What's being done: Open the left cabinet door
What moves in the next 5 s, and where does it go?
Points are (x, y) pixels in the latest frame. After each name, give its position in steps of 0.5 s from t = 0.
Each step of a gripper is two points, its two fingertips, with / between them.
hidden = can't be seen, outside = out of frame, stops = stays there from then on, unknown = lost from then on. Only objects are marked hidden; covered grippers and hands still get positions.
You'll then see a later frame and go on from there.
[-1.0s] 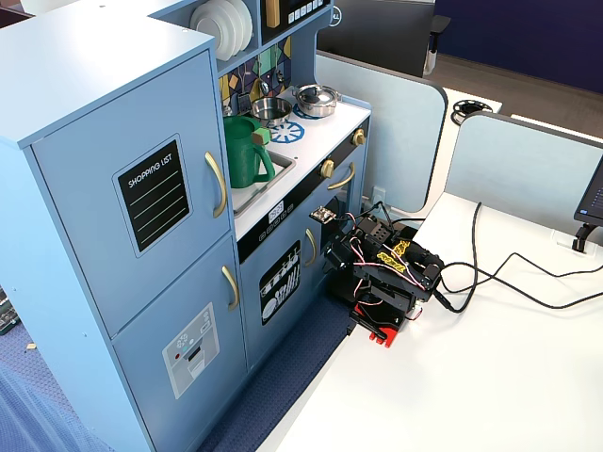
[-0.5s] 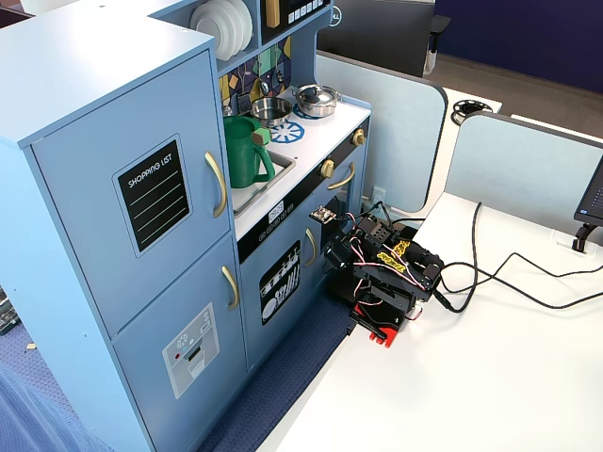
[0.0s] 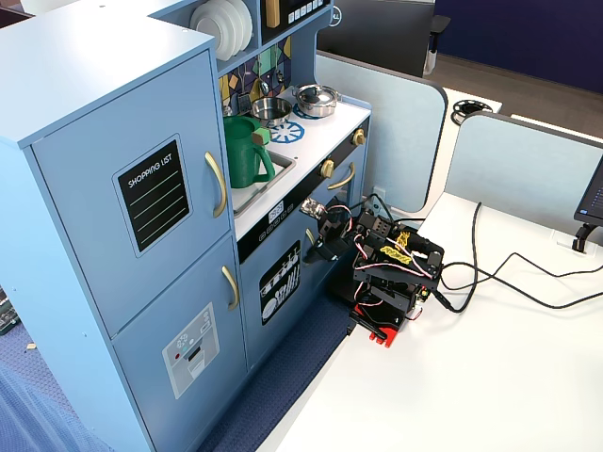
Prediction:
blue cabinet door with shopping list: (149, 191) (149, 191) (149, 191) (153, 194) (158, 197) (164, 200) (163, 199) (162, 198) (162, 198) (176, 217) (180, 222)
black robot gripper: (302, 260)/(305, 265) (271, 227)/(272, 236) (239, 193)/(239, 208) (233, 195)/(234, 214) (233, 206)/(237, 228) (233, 216)/(239, 242) (250, 194)/(253, 219) (258, 170)/(255, 192) (240, 174)/(239, 192) (242, 212)/(247, 235) (255, 201)/(256, 219)

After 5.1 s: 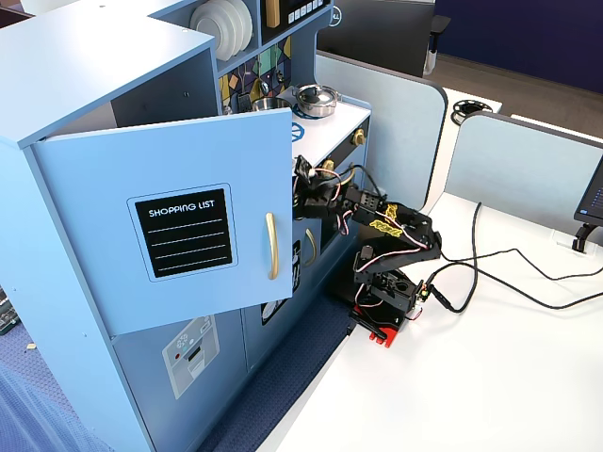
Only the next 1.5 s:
black robot gripper: (258, 196)/(258, 213) (297, 251)/(300, 258) (319, 268)/(322, 272) (323, 271)/(326, 275)

